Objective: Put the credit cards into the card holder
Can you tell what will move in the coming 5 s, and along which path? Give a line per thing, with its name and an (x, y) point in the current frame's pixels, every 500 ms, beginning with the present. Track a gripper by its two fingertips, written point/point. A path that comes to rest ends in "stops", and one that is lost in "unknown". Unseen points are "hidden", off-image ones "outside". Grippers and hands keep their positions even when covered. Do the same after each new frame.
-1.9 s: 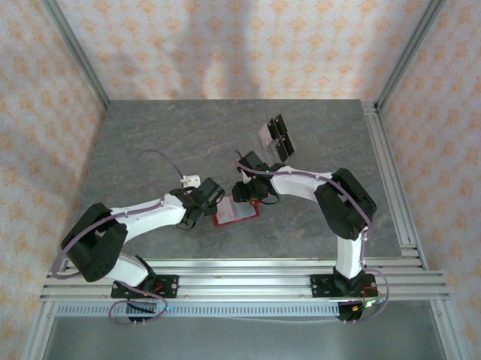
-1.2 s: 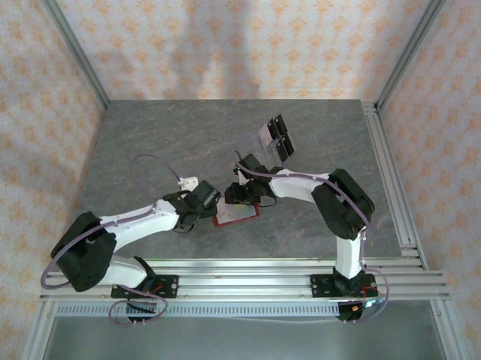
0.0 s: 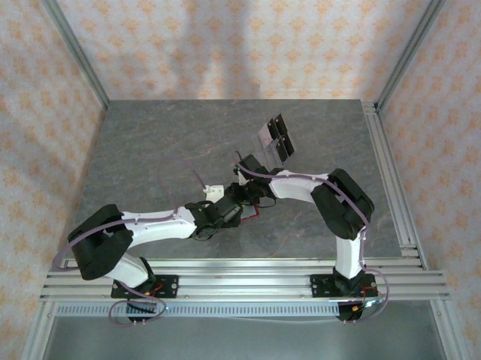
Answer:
robot's left gripper: (207, 212)/(233, 211) (206, 214)/(232, 213) (205, 215)/(231, 213) (189, 211)/(217, 208) (182, 213)/(209, 208) (183, 212)/(210, 208) (191, 211)/(218, 209) (190, 209)/(217, 206) (189, 204)/(216, 200) stops
robot's right gripper: (226, 201)/(235, 202) (228, 193)/(238, 194) (231, 197)/(242, 199) (212, 200)/(222, 203) (207, 202)/(217, 204) (231, 165)/(242, 168) (249, 161)/(261, 162) (256, 134)/(268, 133) (260, 132)/(270, 130) stops

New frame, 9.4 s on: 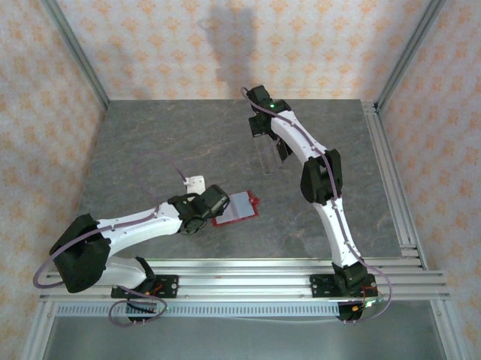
red card holder: (235, 209) (235, 209) (235, 209) (231, 204) (228, 200) stops
pale pink credit card: (262, 130) hidden (251, 171) (247, 182) (242, 187) (237, 192) (234, 195) stops
robot's left gripper: (186, 204)/(214, 200) (185, 205)/(213, 202) (188, 212)/(215, 210) (182, 213)/(209, 211) (178, 204)/(205, 202) (182, 205)/(209, 203) stops
robot's right gripper: (263, 128)/(263, 128) (260, 114)/(260, 114) (255, 167)/(255, 167) (254, 189)/(254, 189) (247, 187)/(247, 187) (240, 192)/(240, 192) (238, 195)/(238, 195) (236, 194)/(236, 194) stops

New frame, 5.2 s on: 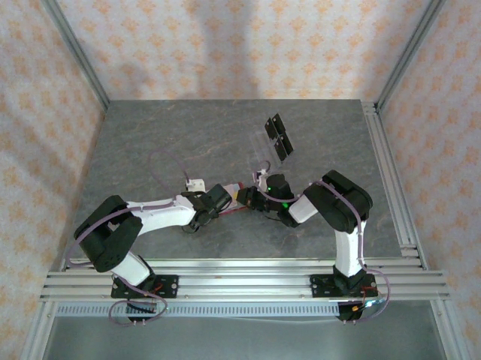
pale pink credit card: (232, 196) (230, 197) (228, 197) (227, 198) (224, 199) (220, 200) (215, 202) (211, 203) (218, 202) (223, 202) (224, 203)
robot's left gripper: (180, 208)/(207, 205) (180, 208)/(207, 205) (180, 208)/(207, 205) (177, 206)/(204, 202) (165, 208)/(191, 201) (164, 212)/(190, 207) (165, 212)/(191, 207) (166, 212)/(191, 207) (166, 211)/(191, 206) (167, 209)/(193, 205) (173, 205)/(199, 202)
robot's right gripper: (234, 196)/(234, 196) (233, 198)/(233, 198) (230, 198)/(230, 198) (227, 196)/(230, 198) (229, 190)/(234, 192) (234, 196)/(234, 196) (227, 199)/(227, 199) (220, 200)/(220, 200) (232, 197)/(233, 197) (242, 203)/(242, 203) (236, 196)/(237, 196)

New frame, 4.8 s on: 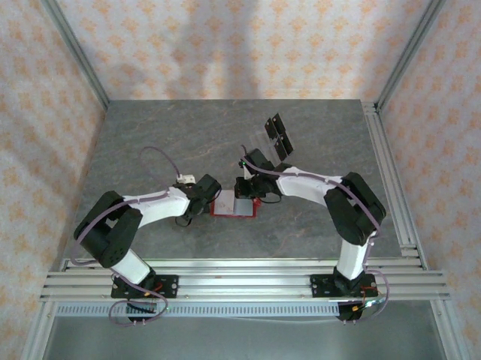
robot's left gripper: (171, 206)/(197, 203) (174, 205)/(199, 202) (174, 205)/(200, 202) (174, 205)/(200, 202) (175, 202)/(202, 198) (190, 200)/(215, 194) (193, 200)/(217, 194) (200, 199)/(224, 193) (203, 198)/(226, 192) (216, 191)/(239, 185) (229, 189)/(252, 183)
robot's right gripper: (237, 194)/(237, 194) (236, 200)/(236, 200) (230, 199)/(230, 199) (226, 198)/(230, 198) (232, 185)/(242, 185) (245, 196)/(256, 195) (254, 195)/(254, 195) (256, 197)/(256, 197) (255, 197)/(255, 197) (254, 197)/(254, 197) (260, 196)/(260, 196)

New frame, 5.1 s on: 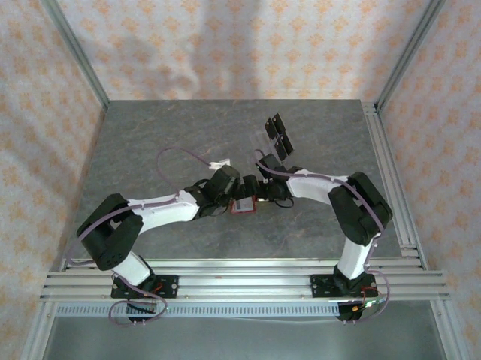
robot's left gripper: (231, 189)/(254, 183) (237, 193)/(260, 187) (231, 188)/(255, 182) (180, 193)/(206, 183) (206, 192)/(232, 188) (214, 202)/(240, 200) stops
robot's right gripper: (261, 196)/(261, 196) (263, 197)/(263, 197) (262, 197)/(262, 197) (262, 197)/(262, 197) (261, 197)/(262, 197) (264, 190)/(268, 191) (262, 189)/(267, 191) (253, 191)/(260, 192) (257, 193)/(257, 193) stops

